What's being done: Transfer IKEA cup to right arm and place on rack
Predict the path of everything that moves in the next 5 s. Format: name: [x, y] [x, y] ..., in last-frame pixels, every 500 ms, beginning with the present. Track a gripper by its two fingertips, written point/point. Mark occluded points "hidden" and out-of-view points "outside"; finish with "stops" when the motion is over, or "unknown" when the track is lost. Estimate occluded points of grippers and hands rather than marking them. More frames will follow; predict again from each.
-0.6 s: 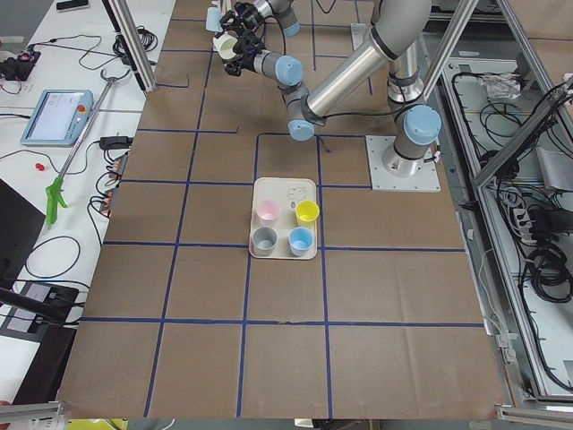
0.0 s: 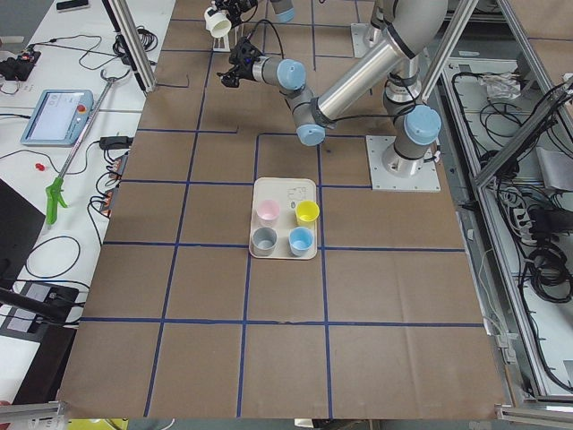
cream plastic cup: [218, 23] hidden hidden hidden hidden hidden hidden hidden hidden hidden [216, 1]
robot's left gripper: [219, 74]/[231, 52] [213, 72]/[219, 48] [235, 77]/[236, 55] [257, 79]/[256, 60] [259, 77]/[259, 58] [260, 76]/[260, 57] stops
robot's right gripper: [210, 17]/[217, 29] [208, 0]/[210, 5] outside outside outside outside outside outside outside stops

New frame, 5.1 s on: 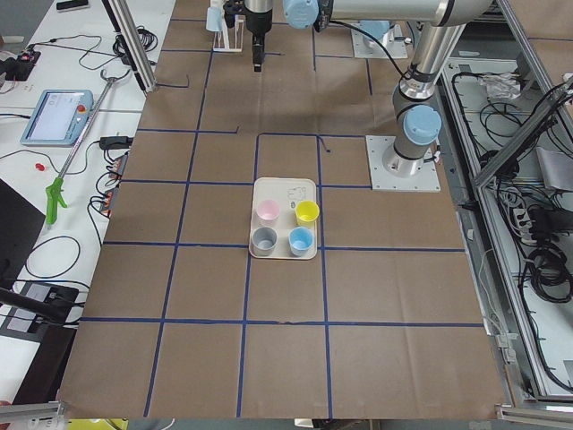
robot's right gripper: outside outside outside outside outside [272, 0]/outside outside outside outside outside outside

